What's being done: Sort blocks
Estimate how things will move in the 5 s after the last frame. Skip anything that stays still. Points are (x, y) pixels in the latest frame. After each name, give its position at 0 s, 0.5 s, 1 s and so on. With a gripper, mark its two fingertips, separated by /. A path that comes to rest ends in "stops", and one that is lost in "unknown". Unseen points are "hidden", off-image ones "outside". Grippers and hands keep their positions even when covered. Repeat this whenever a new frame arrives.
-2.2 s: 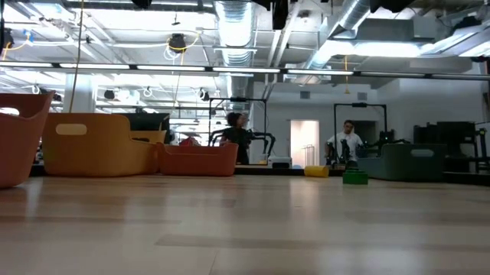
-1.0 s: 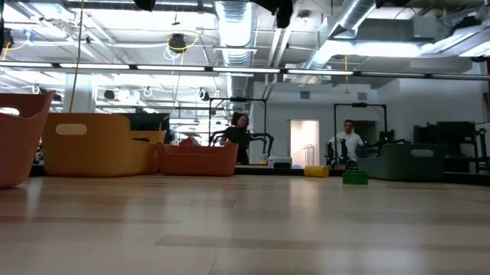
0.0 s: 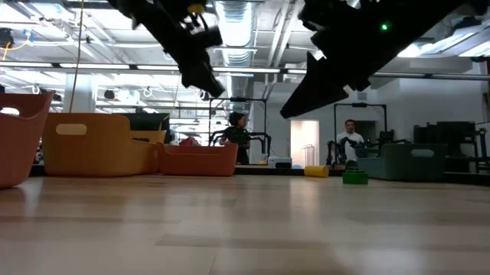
robot's left gripper: (220, 87)/(221, 92) (214, 135)/(214, 140) (203, 155)/(202, 158) (203, 139)/(198, 145) (263, 118)/(257, 127) (313, 130)/(309, 136) (347, 131)/(346, 138) (349, 132)/(359, 130) (329, 120)/(334, 125) (315, 126)/(317, 132) (270, 87)/(269, 88)
robot's right gripper: (281, 114)/(291, 112) (295, 97)/(303, 95) (304, 92)/(311, 88) (307, 94)/(315, 90) (369, 85)/(380, 83) (378, 81)/(389, 81) (386, 93)/(397, 93) (388, 88)/(399, 89) (381, 133)/(390, 130) (353, 148)/(362, 145) (335, 145)/(346, 143)

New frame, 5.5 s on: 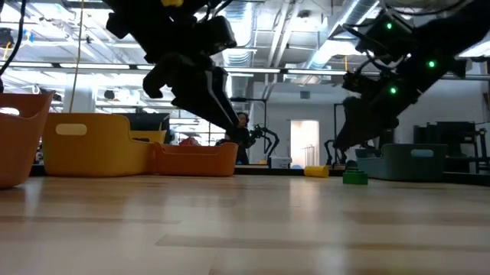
robot's left gripper: (236, 122)/(229, 126) (237, 121)/(231, 124) (237, 121)/(231, 124) (239, 120)/(233, 122) (239, 120)/(232, 123) (238, 120)/(232, 123) (235, 123)/(228, 126) (231, 126)/(224, 130) (221, 134)/(214, 137) (220, 135)/(212, 138) (218, 136)/(211, 139)
robot's right gripper: (332, 147)/(343, 145) (343, 163)/(353, 162) (348, 169)/(357, 168) (351, 174)/(357, 174) (332, 142)/(340, 141) (323, 138)/(330, 136) (324, 154)/(332, 148) (323, 146)/(332, 141) (329, 153)/(339, 149) (341, 170)/(353, 168) (343, 185)/(355, 181)

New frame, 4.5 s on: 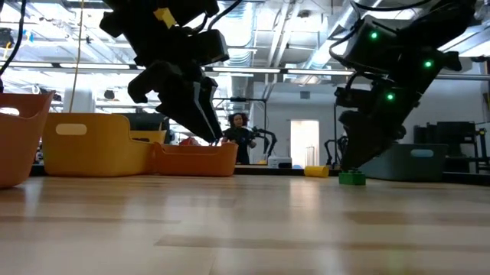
green toy brick: (352, 178) (352, 178) (342, 173) (299, 138) (260, 100) (226, 110) (217, 120) hidden hidden hidden hidden
robot's left gripper: (219, 135)/(212, 138) (218, 136)/(211, 139) (214, 138)/(206, 141) (188, 116)/(183, 119) (199, 118)/(194, 124) (178, 110)/(174, 113) (171, 102)/(168, 104) stops
robot's right gripper: (342, 170)/(353, 167) (343, 186)/(355, 181) (343, 183)/(347, 181) (298, 144)/(301, 145) (258, 99)/(261, 102) (222, 112)/(226, 113) (212, 124)/(219, 126) (253, 126)/(261, 128) (293, 158)/(303, 155) (316, 174)/(326, 170) (314, 176)/(320, 173)

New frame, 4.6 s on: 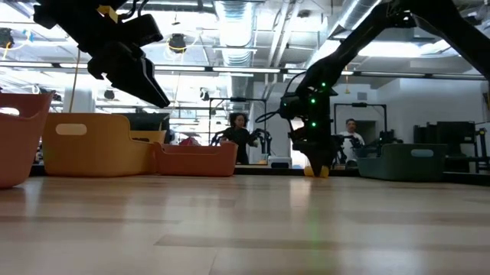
yellow block: (316, 171) (315, 171) (299, 138) (283, 104) (265, 87) (248, 77) (241, 69) (242, 68) (225, 76) (183, 96) hidden
robot's left gripper: (169, 104)/(165, 105) (169, 104)/(165, 104) (169, 104)/(165, 104) (169, 104)/(165, 104) (170, 103)/(166, 103) (212, 77)/(212, 75) (231, 66)/(235, 62) (237, 63)/(240, 61) (238, 63)/(240, 62) (207, 87)/(210, 87) (125, 115)/(130, 118)
robot's right gripper: (317, 177)/(326, 173) (315, 176)/(319, 174) (300, 159)/(302, 159) (283, 97)/(284, 99) (269, 89)/(270, 90) (244, 77)/(245, 77) (241, 72)/(242, 72) (242, 73)/(242, 73) (243, 75)/(244, 75) (285, 109)/(287, 102) (282, 107)/(284, 101)

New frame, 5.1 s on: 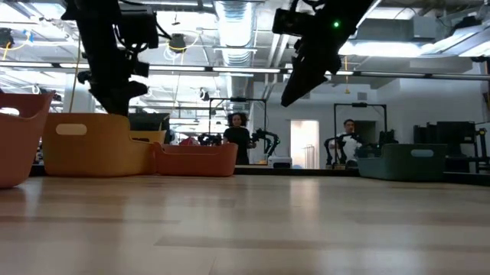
robot's left gripper: (120, 119)/(126, 122) (116, 123)/(125, 127) (149, 98)/(156, 101) (163, 65)/(164, 64) (155, 71)/(150, 67) (129, 39)/(115, 33) (136, 17)/(135, 3) (138, 38)/(140, 23) (137, 52)/(136, 40) (133, 78)/(132, 72) (132, 93)/(131, 92)
robot's right gripper: (283, 106)/(284, 100) (282, 103)/(282, 97) (291, 76)/(292, 74) (337, 71)/(341, 74) (354, 70)/(357, 78) (369, 34)/(370, 44) outside (385, 2)/(383, 22) (398, 11)/(397, 18) (383, 45)/(383, 51) (379, 70)/(379, 75)

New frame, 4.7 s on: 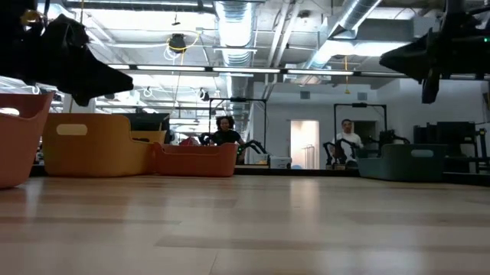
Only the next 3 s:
robot's left gripper: (131, 94)/(130, 89) (133, 89)/(133, 87) (131, 97)/(130, 96) (130, 102)/(129, 101) stops
robot's right gripper: (381, 55)/(381, 60) (379, 79)/(380, 84) (380, 84)/(380, 88) stops

